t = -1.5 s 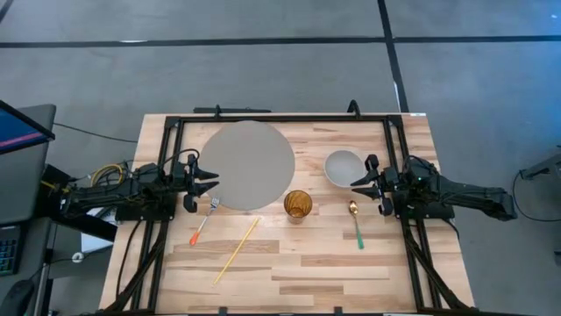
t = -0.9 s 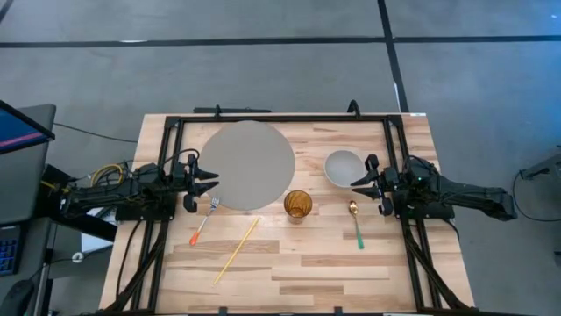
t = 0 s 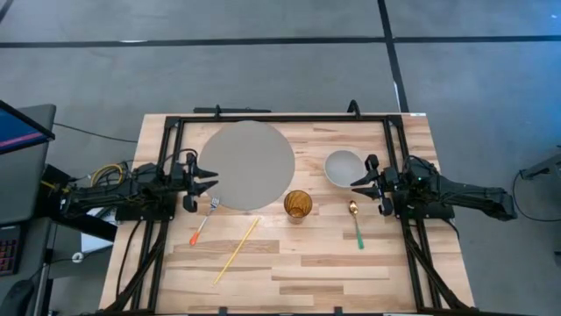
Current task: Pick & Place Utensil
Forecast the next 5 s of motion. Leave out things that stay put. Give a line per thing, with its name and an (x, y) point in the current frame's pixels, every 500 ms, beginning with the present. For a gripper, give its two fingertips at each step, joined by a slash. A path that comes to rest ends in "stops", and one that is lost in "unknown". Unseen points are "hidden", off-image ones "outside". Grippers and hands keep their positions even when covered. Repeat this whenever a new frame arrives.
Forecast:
gray bowl: (344, 169) (344, 169) (344, 169) (344, 169) (344, 169) (344, 169) (344, 169) (344, 169) (345, 169) (332, 154) (287, 148)
robot's left gripper: (218, 175)/(218, 181) (213, 169)/(212, 176) (219, 165)/(219, 171) (223, 156)/(223, 162) (220, 149)/(222, 156) (216, 140)/(219, 146) (218, 140)/(221, 147) (234, 159)/(235, 165) stops
robot's right gripper: (352, 189)/(351, 185) (352, 189)/(351, 185) (354, 187)/(353, 183) (354, 159)/(355, 155) (347, 158)/(348, 154) (340, 169)/(340, 165) (336, 175)/(338, 165) (336, 188)/(339, 180) (337, 188)/(339, 183) (325, 172)/(325, 171) (279, 157)/(279, 156)

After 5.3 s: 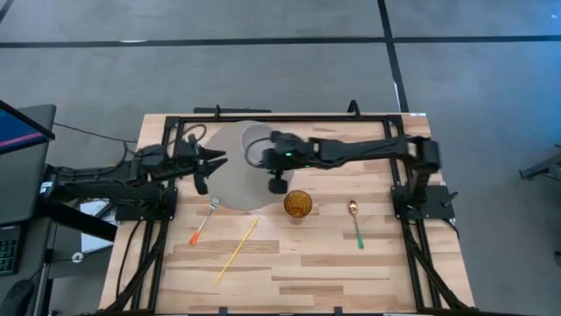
gray bowl: (260, 145) (242, 168) (247, 172) stops
robot's left gripper: (225, 152)/(226, 158) (220, 151)/(222, 157) (220, 151)/(222, 157) (220, 151)/(222, 157) (221, 152)/(222, 158) (221, 153)/(223, 159) (232, 169)/(233, 174) (231, 182)/(232, 187) (213, 213)/(215, 217) (200, 220)/(203, 224) (198, 224)/(202, 228)
robot's right gripper: (257, 167)/(257, 166) (240, 188)/(240, 188) (245, 192)/(245, 191) (244, 193)/(243, 187) (259, 165)/(259, 158) (303, 162)/(304, 155) (318, 149)/(320, 143) (305, 156)/(307, 150) (299, 151)/(302, 146) stops

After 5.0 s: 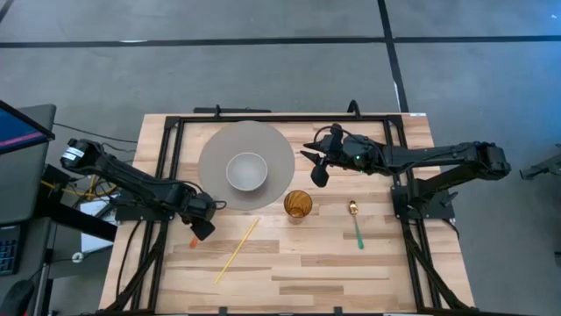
orange-handled fork: (204, 224) (204, 224) (204, 224) (211, 217) (223, 191) (232, 186) (236, 183) (238, 182) (242, 180) stops
robot's left gripper: (198, 224)/(202, 228) (198, 226)/(201, 230) (199, 227)/(202, 231) (213, 226)/(214, 227) (225, 208)/(225, 208) (230, 183)/(230, 183) (230, 192)/(230, 192) (230, 193)/(231, 193) (229, 190)/(232, 190) (229, 172)/(231, 173) (226, 153)/(227, 155)

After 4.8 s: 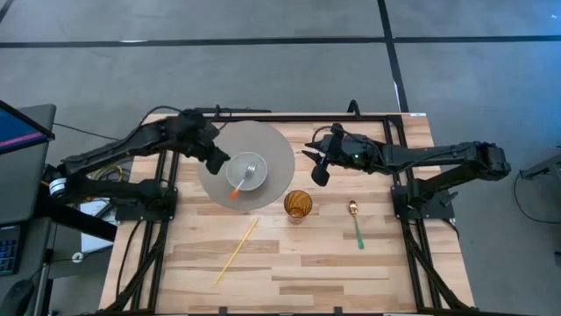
green-handled gold spoon: (357, 224) (357, 224) (357, 224) (356, 224) (355, 224) (354, 225) (352, 221) (333, 183) (290, 142) (279, 144) (268, 147)
robot's right gripper: (302, 151)/(304, 145) (314, 182)/(317, 177) (351, 227)/(356, 225) (356, 237)/(362, 235) (354, 231)/(360, 229) (355, 233)/(356, 232) (353, 228)/(353, 227) (337, 188)/(337, 188) (295, 143)/(295, 143) (275, 147)/(275, 147) (272, 145)/(272, 145)

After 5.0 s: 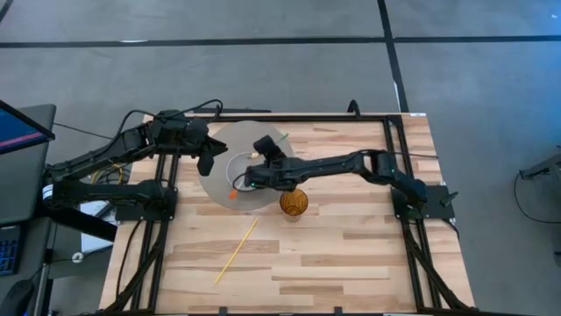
green-handled gold spoon: (268, 147) (263, 153) (257, 160) (253, 166) stops
robot's right gripper: (272, 145)/(272, 145) (266, 151)/(266, 151) (258, 158)/(258, 158) (258, 162)/(256, 160) (259, 157)/(257, 154) (272, 146)/(271, 142) (292, 204)/(292, 199) (294, 222)/(294, 217) (295, 217)/(295, 213) (294, 217)/(294, 213) (291, 221)/(291, 217)

